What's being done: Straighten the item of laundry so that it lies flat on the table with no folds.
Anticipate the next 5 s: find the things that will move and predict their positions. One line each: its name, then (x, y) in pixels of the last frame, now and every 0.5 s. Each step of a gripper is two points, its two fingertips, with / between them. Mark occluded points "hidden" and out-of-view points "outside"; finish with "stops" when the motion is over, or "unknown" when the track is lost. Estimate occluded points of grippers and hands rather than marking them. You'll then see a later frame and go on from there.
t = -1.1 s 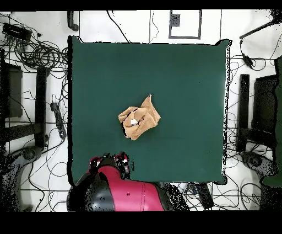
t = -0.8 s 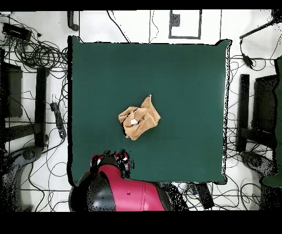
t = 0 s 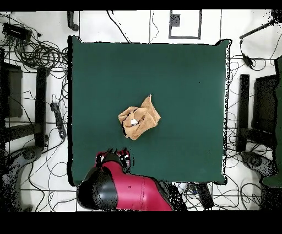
gripper: (114, 149)/(124, 149) (115, 153)/(125, 153) (116, 156)/(126, 156) (117, 159)/(127, 159) (118, 162)/(127, 162) (118, 160)/(127, 160) (117, 158)/(126, 158) (118, 155)/(127, 155) (121, 154)/(130, 154) (123, 151)/(132, 151) (123, 148)/(132, 148)

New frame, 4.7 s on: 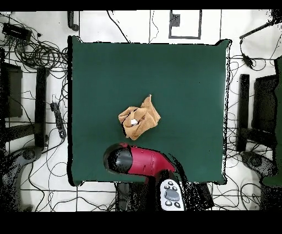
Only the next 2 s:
gripper: (123, 150)/(132, 150) (123, 147)/(132, 147) (124, 143)/(133, 142) (125, 138)/(134, 138) (126, 138)/(134, 138)

